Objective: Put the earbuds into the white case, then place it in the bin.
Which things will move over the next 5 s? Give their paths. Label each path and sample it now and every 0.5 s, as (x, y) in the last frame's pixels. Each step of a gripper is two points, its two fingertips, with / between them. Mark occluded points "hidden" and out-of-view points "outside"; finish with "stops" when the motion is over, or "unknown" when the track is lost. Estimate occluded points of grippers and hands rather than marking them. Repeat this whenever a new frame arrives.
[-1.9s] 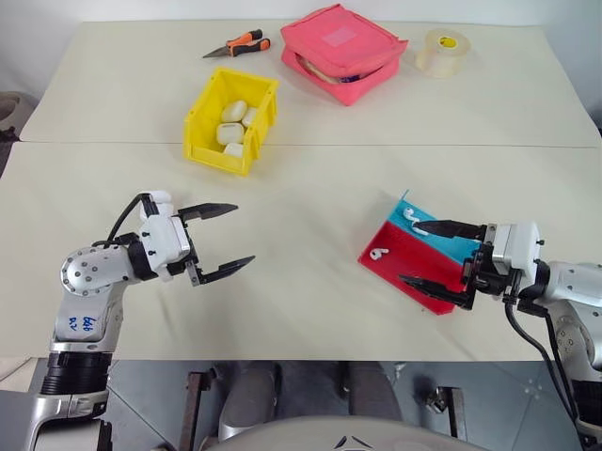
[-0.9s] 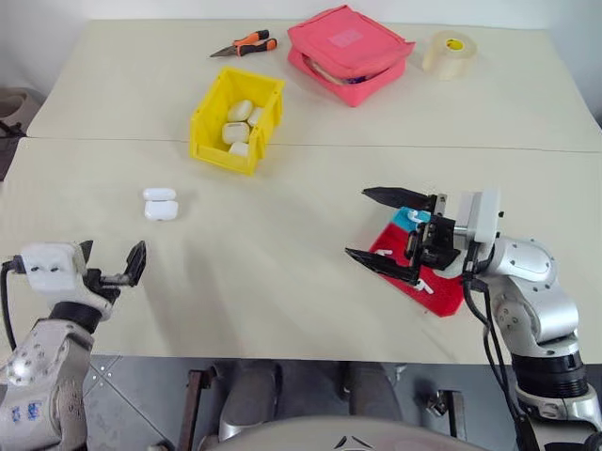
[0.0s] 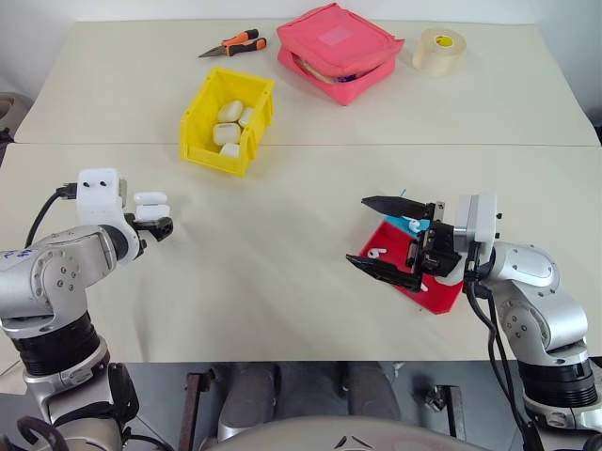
white earbud case: (153, 206) (153, 206) (157, 205) (163, 182) (253, 185) (342, 231) (353, 253) (350, 253) (349, 251) (348, 249) (346, 253)
left gripper: (122, 219)/(170, 224) (130, 216)/(176, 221) (140, 213)/(174, 217) (153, 189)/(186, 197) (246, 186)/(272, 211) (340, 214)/(352, 263) (351, 231)/(358, 283) (347, 230)/(354, 283) (346, 229)/(354, 281) (345, 228)/(354, 279) (343, 232)/(351, 284)
right gripper: (360, 200)/(345, 256) (359, 197)/(342, 253) (360, 198)/(342, 252) (359, 201)/(341, 256) (412, 218)/(383, 267) (495, 279)/(457, 320) (471, 273)/(437, 310) (444, 268)/(419, 301) (434, 272)/(416, 297) (423, 276)/(413, 294) (420, 278)/(412, 291)

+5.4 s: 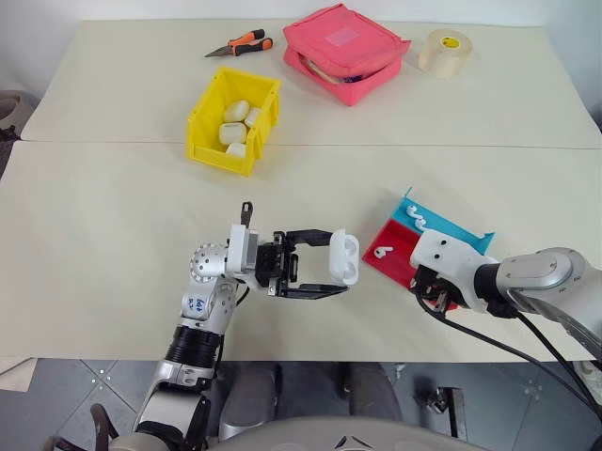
white earbud case: (343, 257) (336, 245) (331, 233) (330, 229) (332, 228) (333, 227) (331, 224) (320, 233) (316, 238) (323, 232) (323, 231)
white earbud: (421, 285) (403, 237) (372, 202) (350, 204) (343, 206) (343, 210) (341, 212) (328, 222) (323, 227) (329, 220) (329, 219)
left gripper: (340, 237)/(348, 288) (335, 228)/(343, 277) (329, 218)/(338, 265) (328, 216)/(337, 262) (329, 215)/(338, 261) (331, 214)/(343, 261) (329, 212)/(345, 259) (317, 217)/(330, 265) (313, 221)/(325, 268) (320, 217)/(334, 263) (320, 216)/(335, 261)
right gripper: (419, 279)/(411, 289) (403, 227)/(394, 239) (374, 188)/(363, 201) (351, 191)/(340, 203) (345, 193)/(334, 205) (348, 189)/(330, 216) (393, 191)/(363, 234) (471, 226)/(437, 268) (488, 221)/(457, 258) (449, 189)/(425, 223) (438, 196)/(421, 225)

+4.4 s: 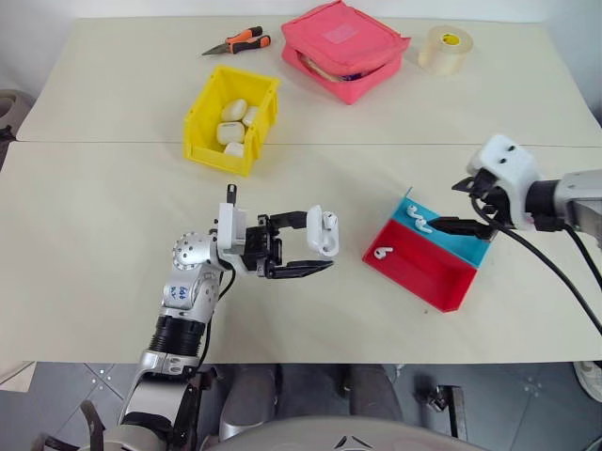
white earbud case: (323, 232) (323, 231) (323, 231) (323, 230) (322, 228) (322, 225) (322, 224) (322, 224) (327, 224) (335, 222) (338, 221)
white earbud: (329, 220) (329, 219) (329, 218) (329, 217) (328, 216) (327, 214) (326, 212) (326, 211) (332, 212) (342, 212) (346, 209)
white earbud: (420, 226) (420, 226) (420, 226) (420, 226) (420, 226) (420, 226) (420, 226) (421, 226) (426, 214) (408, 195) (365, 209)
left gripper: (320, 217)/(334, 263) (320, 216)/(335, 262) (320, 216)/(336, 260) (320, 215)/(337, 259) (319, 214)/(336, 258) (318, 212)/(335, 256) (317, 211)/(335, 254) (317, 210)/(335, 254) (322, 211)/(340, 256) (331, 210)/(347, 255) (335, 209)/(349, 253)
right gripper: (451, 187)/(426, 223) (440, 195)/(422, 224) (429, 202)/(418, 226) (420, 209)/(415, 228) (420, 212)/(418, 230) (420, 213)/(419, 231) (418, 213)/(419, 231) (417, 216)/(419, 231) (423, 207)/(422, 220) (408, 185)/(401, 200) (367, 199)/(359, 213)

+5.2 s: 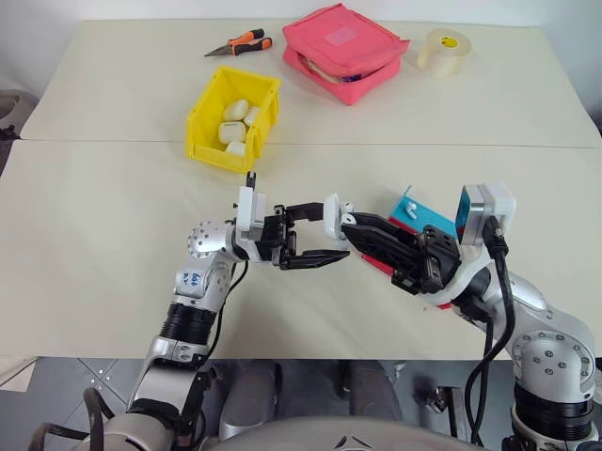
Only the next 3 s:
white earbud case: (338, 222) (331, 224) (325, 226) (319, 225) (302, 223) (259, 188) (197, 107)
white earbud: (346, 209) (340, 212) (334, 216) (335, 217) hidden hidden hidden
white earbud: (346, 222) (340, 228) (334, 233) (335, 236) hidden hidden hidden
left gripper: (336, 210)/(350, 253) (330, 210)/(339, 252) (323, 210)/(328, 251) (318, 209)/(321, 249) (298, 206)/(306, 245) (251, 178)/(271, 210) (184, 112)/(217, 122)
right gripper: (349, 213)/(340, 226) (360, 212)/(354, 223) (371, 211)/(368, 219) (369, 210)/(366, 218) (394, 210)/(389, 222) (431, 198)/(411, 223) (442, 180)/(399, 223)

